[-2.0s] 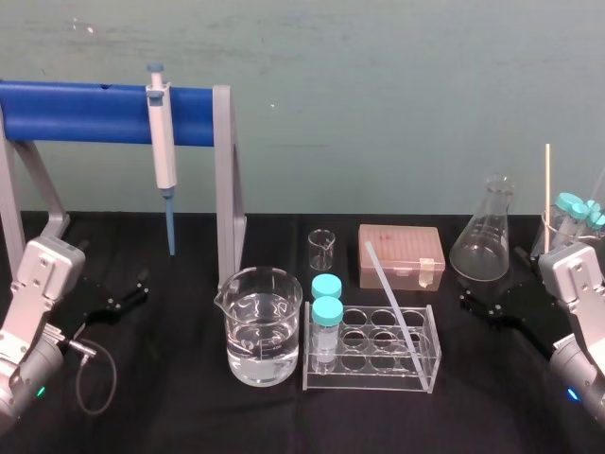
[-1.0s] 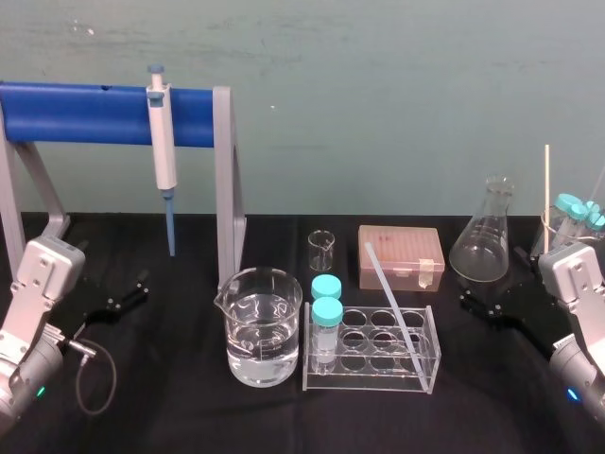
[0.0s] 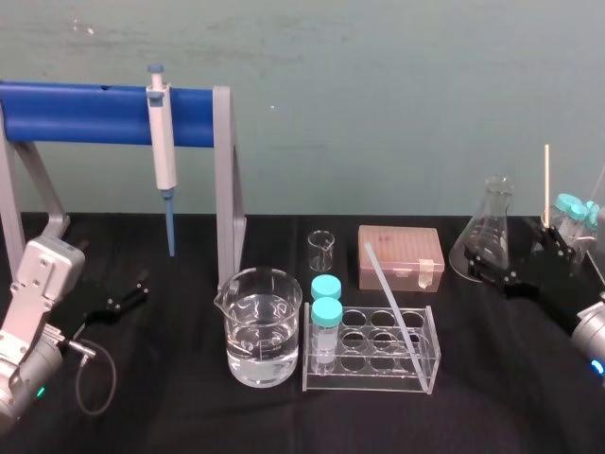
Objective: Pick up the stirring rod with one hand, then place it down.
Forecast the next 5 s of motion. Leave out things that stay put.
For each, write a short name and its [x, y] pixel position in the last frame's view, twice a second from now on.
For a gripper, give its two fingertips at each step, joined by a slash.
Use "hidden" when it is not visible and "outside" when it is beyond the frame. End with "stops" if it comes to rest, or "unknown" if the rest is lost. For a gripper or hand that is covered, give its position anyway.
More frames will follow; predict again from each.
translucent white stirring rod: [397, 315] [397, 315] [397, 315] [392, 315] [392, 315] [392, 315] [392, 315] [390, 313] [392, 300] [405, 287] [432, 220]
robot's right gripper: [465, 246]/[518, 224] [428, 260]/[470, 237] [384, 309]/[418, 274] [362, 307]/[395, 272] [356, 302]/[390, 269] [359, 299]/[387, 271] [368, 291]/[380, 279] [376, 287]/[379, 284] [379, 272]/[382, 270] [394, 264]/[397, 261] [421, 210]/[424, 207]

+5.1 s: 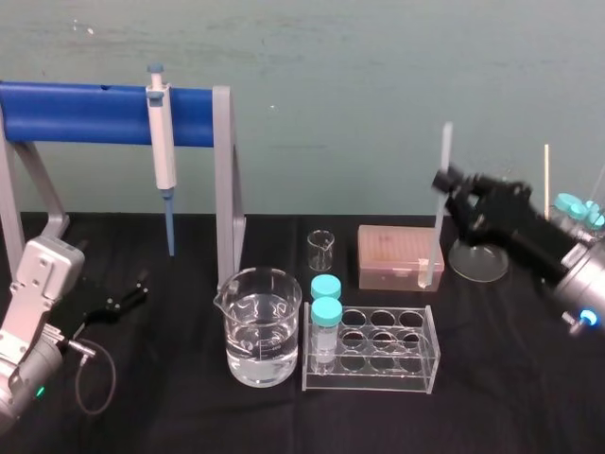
translucent white stirring rod: [439, 204] [449, 166] [444, 173] [441, 175] [437, 178] [430, 182] [429, 185] [427, 189] [421, 193] [417, 198] [415, 204]
robot's right gripper: [435, 174]/[439, 171] [448, 132]/[452, 130] [443, 140]/[447, 138] [438, 144]/[442, 142] [437, 145]/[441, 143] [428, 151]/[432, 148] [426, 153]/[430, 151] [427, 158]/[430, 156] [423, 161]/[426, 158] [418, 169]/[421, 166] [415, 172]/[418, 169]

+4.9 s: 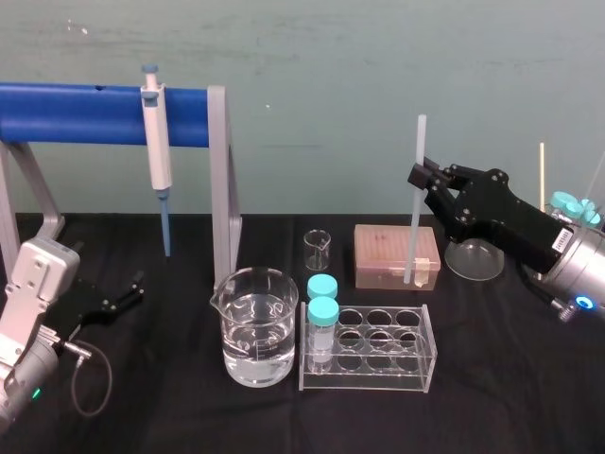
translucent white stirring rod: [415, 199] [413, 226] [416, 249] [415, 256] [415, 270] [414, 279] [412, 292] [408, 305] [403, 313] [394, 318] [394, 318]
robot's right gripper: [415, 169]/[418, 166] [412, 193]/[415, 190] [412, 226]/[415, 223] [414, 229]/[418, 226] [409, 244]/[413, 241] [406, 254]/[410, 251] [406, 265]/[409, 262] [399, 285]/[402, 283] [395, 286]/[402, 280] [384, 292]/[409, 270] [430, 243]/[478, 223]

